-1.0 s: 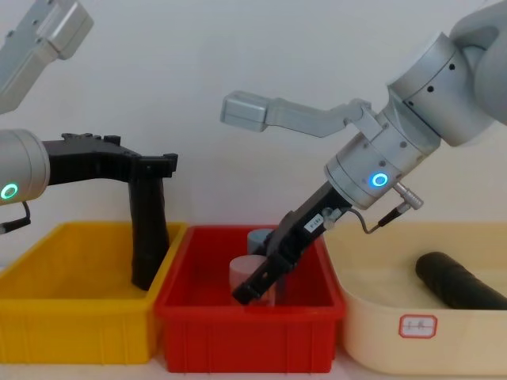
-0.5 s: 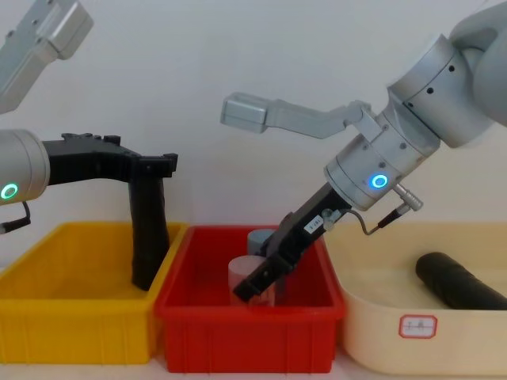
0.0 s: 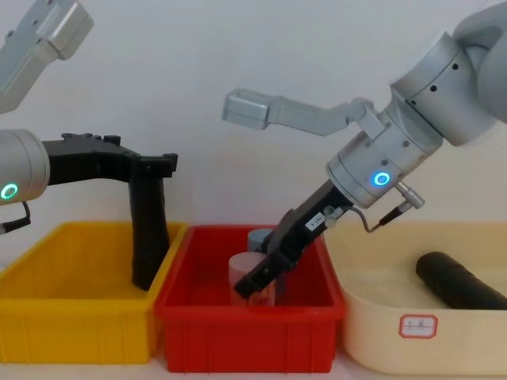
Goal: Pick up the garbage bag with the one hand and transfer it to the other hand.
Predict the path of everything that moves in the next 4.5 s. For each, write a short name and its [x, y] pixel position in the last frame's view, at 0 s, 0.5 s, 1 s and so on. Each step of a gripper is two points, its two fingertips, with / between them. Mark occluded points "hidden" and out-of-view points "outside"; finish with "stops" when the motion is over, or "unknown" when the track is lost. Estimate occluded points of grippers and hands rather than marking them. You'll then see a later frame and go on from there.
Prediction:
pink-lidded toothpick jar: [252, 291] [279, 244] [306, 196] [336, 162] [378, 181] [376, 299] stops
robot's right gripper: [234, 290]/[245, 264] [241, 254]/[251, 229] [268, 194]/[280, 168] [324, 147]/[342, 123] [360, 173]/[379, 151] [366, 205]/[394, 172] [365, 208]/[395, 176] [341, 178]/[382, 152] [309, 154]/[366, 136] [306, 146]/[370, 134]

